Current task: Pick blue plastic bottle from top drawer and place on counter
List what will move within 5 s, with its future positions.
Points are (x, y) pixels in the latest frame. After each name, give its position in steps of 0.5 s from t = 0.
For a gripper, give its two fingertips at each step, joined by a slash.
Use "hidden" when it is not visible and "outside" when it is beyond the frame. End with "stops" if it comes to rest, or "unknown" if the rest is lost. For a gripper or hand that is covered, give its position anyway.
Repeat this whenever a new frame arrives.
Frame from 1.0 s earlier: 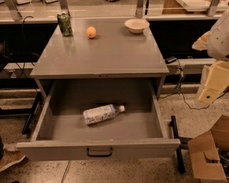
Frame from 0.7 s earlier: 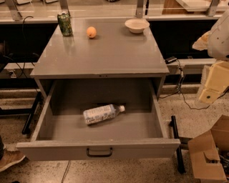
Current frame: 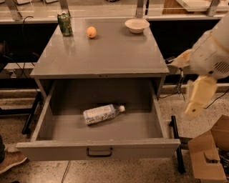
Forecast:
robot gripper with yellow fingers: (187, 117)/(169, 64) (169, 127)/(154, 76) (151, 137)/(138, 88) (135, 142)/(125, 96) (125, 138)/(117, 97) (117, 135)/(115, 97) (114, 134)/(113, 97) (112, 133)/(111, 95) (109, 128)/(108, 92) (107, 129)/(107, 95) (105, 132)/(104, 99)

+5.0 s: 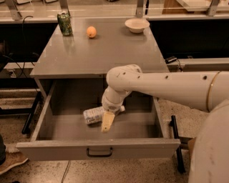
clear plastic bottle with blue label: (103, 114) (103, 115) (104, 118) (109, 110) (114, 103) (116, 95) (114, 85) (111, 64) (108, 48) (107, 46) (108, 48)
robot gripper with yellow fingers: (105, 132)/(104, 99) (105, 130)/(105, 104) (105, 127)/(105, 111) (110, 120)/(110, 103) (115, 114)/(115, 95) (118, 106)/(117, 86) (117, 96)/(114, 75) (114, 75)/(111, 54) (111, 58)/(107, 38) (109, 56)/(107, 37) (111, 57)/(108, 39)

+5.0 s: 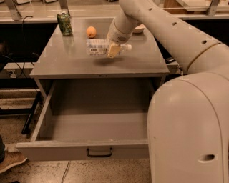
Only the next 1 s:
clear plastic bottle with blue label: (108, 48) (107, 50) (107, 53)
robot gripper with yellow fingers: (111, 57)/(108, 39) (111, 61)/(108, 37) (112, 64)/(108, 35)

